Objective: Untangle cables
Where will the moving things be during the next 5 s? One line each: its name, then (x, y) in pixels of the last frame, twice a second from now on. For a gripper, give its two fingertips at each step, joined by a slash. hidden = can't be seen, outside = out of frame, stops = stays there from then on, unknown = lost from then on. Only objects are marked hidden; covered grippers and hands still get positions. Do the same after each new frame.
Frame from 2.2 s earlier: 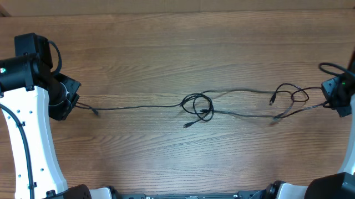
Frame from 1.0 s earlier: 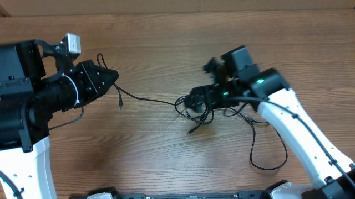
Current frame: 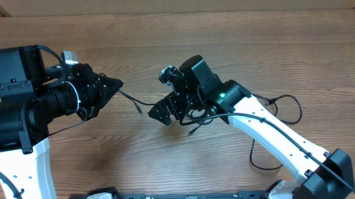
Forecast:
short black cable: (154, 104) (145, 108) (135, 112) (138, 115) (145, 111) (139, 122) (139, 122) (139, 122) (136, 126) (135, 118) (132, 97)
black cable with silver plug: (222, 108) (210, 118) (197, 128) (186, 133) (190, 124) (188, 133) (188, 133) (188, 133) (187, 136) (187, 136) (184, 132)
black USB cable: (255, 128) (249, 130) (243, 133) (223, 140) (223, 138) stops
robot's left gripper: (120, 83)/(120, 83) (112, 89)/(112, 89) (83, 112)/(92, 97) (99, 108)/(121, 95) (114, 96)/(132, 84) (118, 96)/(129, 69) (126, 92)/(132, 72) (130, 94)/(136, 76) (131, 92)/(136, 80) (133, 88)/(133, 87) (123, 63)/(123, 63)
robot's right gripper: (152, 114)/(170, 98) (156, 105)/(156, 105) (134, 108)/(134, 108) (135, 85)/(135, 85) (146, 82)/(146, 82) (134, 107)/(134, 107) (132, 106)/(132, 106) (131, 105)/(131, 105) (125, 113)/(125, 113) (125, 113)/(125, 113) (126, 114)/(133, 115)

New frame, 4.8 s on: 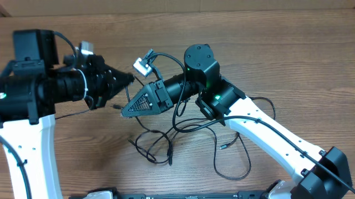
short black cable: (135, 113) (125, 87) (118, 81) (114, 92) (118, 97) (123, 98) (129, 100) (129, 100) (129, 99) (128, 98) (127, 97)
black cable with silver plug: (186, 137) (181, 122) (176, 115) (175, 120) (176, 123) (176, 126) (176, 128) (177, 129) (177, 130) (179, 129) (180, 128)
black USB cable: (224, 138) (219, 135) (213, 131) stops
robot's left gripper: (132, 78)/(132, 78) (106, 55)/(106, 55) (104, 48)/(104, 48) (95, 64)/(95, 64) (98, 67)/(98, 67) (119, 71)/(119, 71) (124, 71)/(124, 71) (121, 61)/(122, 61) (115, 61)/(115, 61) (109, 61)/(109, 61) (108, 61)/(108, 61)
robot's right gripper: (125, 114)/(126, 113) (136, 109)/(150, 110) (149, 101)/(167, 102) (141, 103)/(158, 103) (136, 106)/(150, 103) (136, 113)/(151, 103) (137, 117)/(152, 103) (139, 129)/(154, 114) (132, 121)/(153, 113) (124, 125)/(149, 131) (128, 116)/(145, 126)

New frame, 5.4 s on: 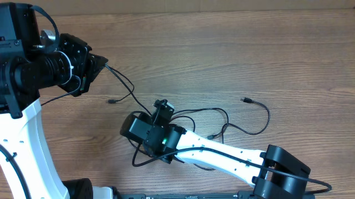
short black cable: (126, 96) (118, 79) (104, 63) (87, 78) (93, 62) (106, 39) (95, 37) (82, 62) stops
black cable with silver plug: (181, 127) (192, 124) (202, 120) (197, 118) stops
black USB cable: (213, 133) (216, 134) (221, 136) stops
robot's left gripper: (105, 61)/(105, 61) (93, 39)/(93, 39) (54, 27)/(54, 27) (53, 29)/(53, 29) (77, 9)/(77, 9) outside (34, 4)/(35, 3) (17, 65)/(33, 41) (50, 90)/(68, 70) (55, 99)/(72, 81) (52, 94)/(67, 80)
robot's right gripper: (145, 124)/(145, 124) (190, 123)/(190, 123) (211, 103)/(211, 103) (196, 90)/(221, 101) (205, 87)/(229, 99) stops

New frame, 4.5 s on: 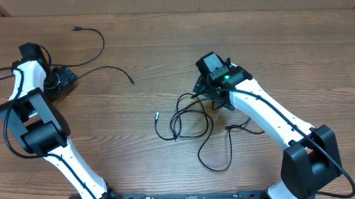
short black cable: (82, 62) (82, 62) (81, 61) (80, 56) (78, 54) (78, 54) (78, 54) (79, 52) stops
robot's left gripper: (55, 99)/(72, 81) (52, 94)/(67, 80) (55, 86)/(57, 84) (49, 70)/(49, 70) (12, 52)/(26, 35) (81, 67)/(84, 64) (107, 84)/(107, 84) (116, 84)/(116, 84) (114, 65)/(115, 64) (107, 62)/(109, 60) (60, 78)/(65, 72)

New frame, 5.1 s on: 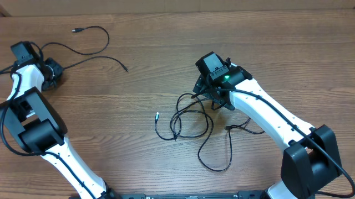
black cable with silver plug: (197, 116) (197, 116) (197, 116) (197, 116) (197, 116) (197, 116) (197, 116) (197, 117) (187, 103) (176, 89) (181, 88)
black USB cable: (221, 133) (221, 133) (221, 133) (221, 133) (221, 133) (221, 133) (221, 133) (221, 133) (208, 125) (195, 117) (192, 118)
robot's left gripper: (57, 79)/(60, 76) (56, 75)/(56, 74) (56, 75)/(62, 69) (73, 87)/(86, 68) (132, 77)/(153, 68) (174, 97)/(199, 101) (173, 99)/(194, 102) (182, 103)/(184, 103) (192, 87)/(192, 87) (160, 49)/(160, 49) (146, 68)/(146, 68)
robot's right gripper: (203, 88)/(227, 99) (203, 88)/(227, 99) (203, 88)/(227, 99) (201, 86)/(225, 98) (227, 92)/(252, 107) (266, 88)/(285, 111) (259, 84)/(276, 108) stops

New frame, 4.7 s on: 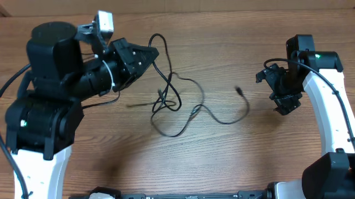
black cable with silver plug: (172, 83) (186, 91) (193, 101) (200, 91) (206, 75) (186, 99) (161, 109) (176, 90) (199, 114) (187, 116) (175, 106)
black USB cable: (190, 113) (193, 120) (196, 124) (202, 120) (208, 114) (204, 120) (191, 120) (183, 114) (204, 123) (201, 124) (195, 120)
robot's left gripper: (155, 52)/(155, 52) (174, 66)/(174, 66) (189, 78)/(189, 78) (210, 39)/(210, 39) (215, 52)/(215, 52) (170, 81)/(170, 81) (106, 94)/(106, 94) (158, 60)/(159, 60) (191, 97)/(191, 97) (172, 88)/(172, 88) (139, 86)/(139, 86)

